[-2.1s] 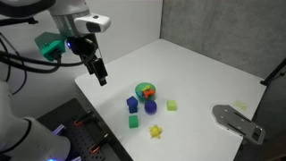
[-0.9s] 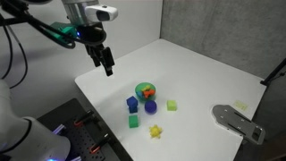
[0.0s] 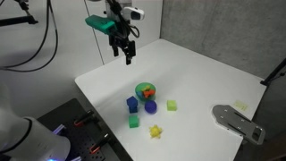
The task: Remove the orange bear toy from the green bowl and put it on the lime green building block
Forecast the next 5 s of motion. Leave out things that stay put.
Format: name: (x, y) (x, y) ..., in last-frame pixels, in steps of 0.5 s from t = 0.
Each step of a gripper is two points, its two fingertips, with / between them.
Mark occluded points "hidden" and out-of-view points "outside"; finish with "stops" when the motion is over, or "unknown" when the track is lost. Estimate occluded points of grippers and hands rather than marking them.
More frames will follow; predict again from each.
gripper: (128, 65)/(117, 57) (138, 72)/(128, 65) (143, 79)/(136, 71) (149, 85)/(142, 78) (152, 89)/(145, 82) (155, 91)/(148, 84) (154, 95)/(147, 88) (152, 95)/(147, 91) (152, 95)/(149, 93) (151, 92)/(149, 91) (150, 84)/(149, 83)

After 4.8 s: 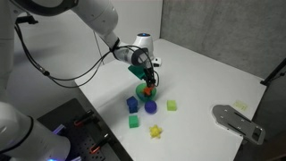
orange bear toy: (149, 90) (156, 89) (163, 87) (167, 90) (172, 94) (176, 97) (175, 99) (174, 100) (166, 98) (161, 107) (161, 107)
gripper: (149, 87)/(149, 87) (153, 81)/(153, 80) (162, 85)/(161, 84) (169, 90)/(168, 89) (173, 94)/(172, 93) (174, 95)/(173, 94) (173, 97)/(172, 96) (170, 99)/(169, 98) (169, 101)/(165, 94) (166, 95)/(159, 86) (162, 86)/(153, 77)

